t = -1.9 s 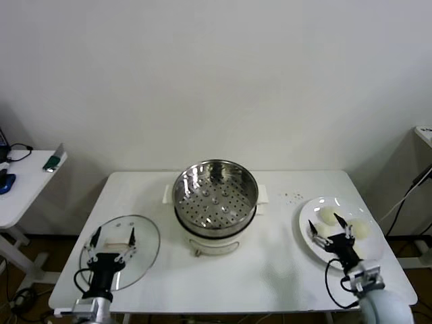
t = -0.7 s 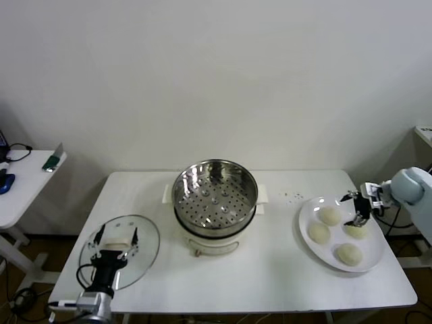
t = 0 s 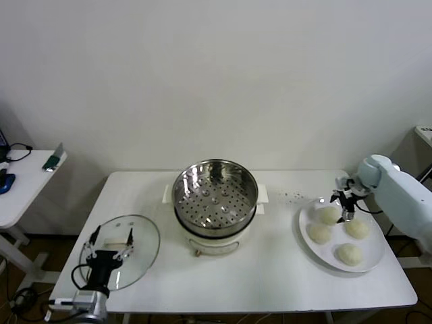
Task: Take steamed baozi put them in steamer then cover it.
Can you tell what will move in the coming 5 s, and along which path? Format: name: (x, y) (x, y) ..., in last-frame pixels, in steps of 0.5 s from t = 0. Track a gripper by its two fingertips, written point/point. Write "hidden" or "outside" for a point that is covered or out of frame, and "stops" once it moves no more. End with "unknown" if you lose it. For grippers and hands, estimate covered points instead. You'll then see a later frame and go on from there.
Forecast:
white baozi: (329, 216) (327, 216) (314, 196) (300, 174) (273, 158) (229, 161) (215, 178) (215, 185) stops
robot's left gripper: (101, 224)/(132, 227) (97, 229)/(128, 230) (95, 230)/(127, 232) (96, 231)/(128, 233) (97, 237)/(129, 239) (92, 241)/(124, 242) (87, 245)/(120, 246) (87, 247)/(120, 248) (87, 248)/(120, 249) (90, 248)/(124, 249) (91, 248)/(125, 250)
robot's right gripper: (333, 205)/(340, 225) (329, 209)/(336, 227) (331, 206)/(338, 223) (308, 171)/(320, 186) (255, 146)/(272, 157) (213, 165)/(233, 169) (209, 181)/(229, 182) (206, 184)/(229, 184) (219, 166)/(244, 169) (271, 160)/(291, 178) (312, 198)/(323, 220)

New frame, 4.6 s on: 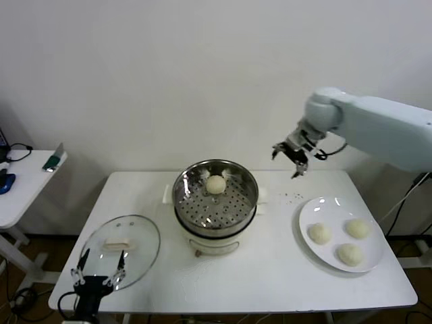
white baozi: (319, 234) (319, 234) (319, 234) (318, 233) (317, 230) (313, 217) (277, 183) (240, 156) (209, 182) (197, 200) (196, 204)
robot's left gripper: (91, 247)/(124, 248) (92, 249)/(125, 250) (90, 250)/(124, 251) (90, 252)/(123, 253) (89, 252)/(122, 253) (92, 252)/(125, 253) (99, 251)/(132, 253) (103, 250)/(135, 253) (104, 246)/(137, 249) (102, 247)/(134, 250) (101, 249)/(133, 251)
robot's right gripper: (287, 167)/(304, 187) (318, 206)/(327, 229) (327, 222)/(334, 245) (319, 223)/(325, 245) (319, 225)/(325, 243) (318, 205)/(324, 223) (290, 154)/(295, 172) (233, 152)/(238, 170) (203, 180)/(208, 198) (197, 196)/(203, 214) (199, 189)/(206, 210)

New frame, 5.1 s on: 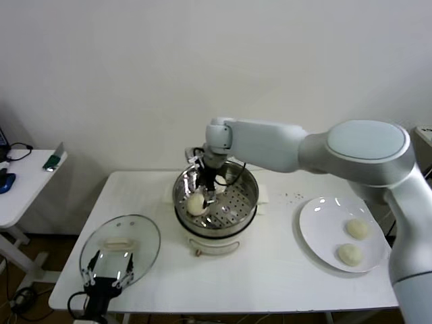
white baozi: (350, 254) (350, 254) (350, 254) (350, 254) (350, 254) (347, 245) (342, 230) (319, 201) (267, 174) (225, 198) (219, 217)
robot's left gripper: (101, 249)/(133, 251) (102, 249)/(134, 251) (100, 251)/(132, 253) (100, 254)/(132, 257) (99, 258)/(132, 260) (98, 258)/(131, 261) (96, 260)/(129, 262) (99, 262)/(131, 264) (96, 264)/(129, 266) (93, 266)/(126, 268) (93, 268)/(126, 270)
robot's right gripper: (202, 186)/(210, 207) (250, 174)/(260, 196) (307, 204)/(317, 228) (343, 235)/(354, 260) (350, 243)/(361, 268) (348, 244)/(358, 266) (345, 238)/(357, 258) (309, 187)/(329, 201) (251, 169)/(275, 174) (216, 202)/(239, 201) (211, 221)/(234, 218)

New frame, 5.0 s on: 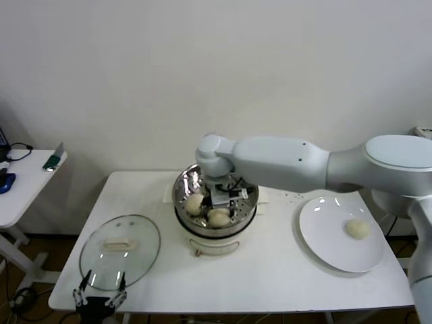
white baozi: (358, 229) (358, 229) (358, 229) (358, 229) (358, 229) (357, 228) (355, 224) (353, 220) (333, 207) (285, 180) (248, 172)
robot's left gripper: (93, 268)/(126, 270) (92, 268)/(125, 270) (94, 263)/(127, 265) (95, 258)/(128, 260) (96, 260)/(129, 263) (94, 263)/(127, 265) (94, 264)/(127, 266) (94, 266)/(127, 268) (100, 260)/(132, 263) (110, 253)/(142, 257) (114, 252)/(146, 256)
robot's right gripper: (211, 221)/(234, 218) (209, 215)/(235, 212) (233, 175)/(256, 186) (301, 177)/(314, 199) (347, 203)/(359, 225) (359, 216)/(370, 238) (357, 220)/(368, 241) (357, 220)/(366, 239) (338, 192)/(344, 209) (289, 152)/(292, 170) (247, 166)/(251, 184)

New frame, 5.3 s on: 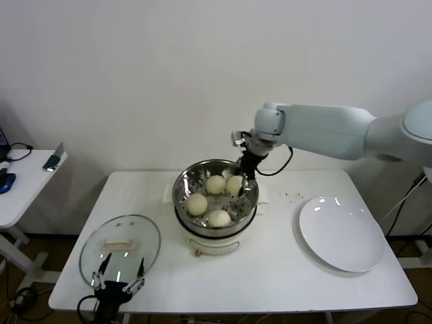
white baozi: (236, 186) (237, 197) stops
robot's left gripper: (113, 252)/(145, 256) (113, 252)/(144, 256) (111, 252)/(143, 256) (105, 246)/(137, 250) (104, 240)/(137, 245) (101, 234)/(134, 242) (111, 231)/(127, 248) (115, 230)/(120, 247) (115, 223)/(119, 239) (116, 220)/(120, 233) (118, 224)/(120, 228)
robot's right gripper: (239, 179)/(243, 197) (239, 189)/(243, 208) (239, 184)/(243, 205) (240, 164)/(242, 186) (250, 144)/(241, 167) (289, 141)/(268, 156) (329, 170)/(304, 176) (343, 200)/(317, 202) (345, 209)/(318, 211) stops

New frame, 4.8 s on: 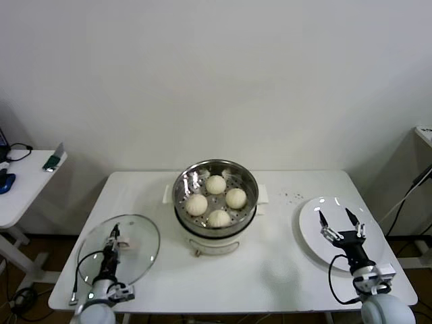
glass lid with white handle: (119, 252) (113, 248) (95, 226) (115, 205) (161, 192) (205, 191) (216, 193) stops
robot's left gripper: (117, 223)/(120, 230) (115, 222)/(116, 224) (91, 200)/(92, 202) (102, 174)/(103, 175) (153, 162)/(154, 164) (203, 161)/(204, 163) (215, 163)/(216, 165) (217, 165)/(218, 167) (216, 166)/(216, 168) (215, 166)/(216, 171) (207, 164)/(211, 182)
robot's right gripper: (344, 211)/(317, 214) (342, 207)/(316, 210) (339, 202)/(313, 206) (332, 198)/(307, 202) (328, 195)/(304, 199) (331, 197)/(306, 201) (332, 198)/(307, 202) stops

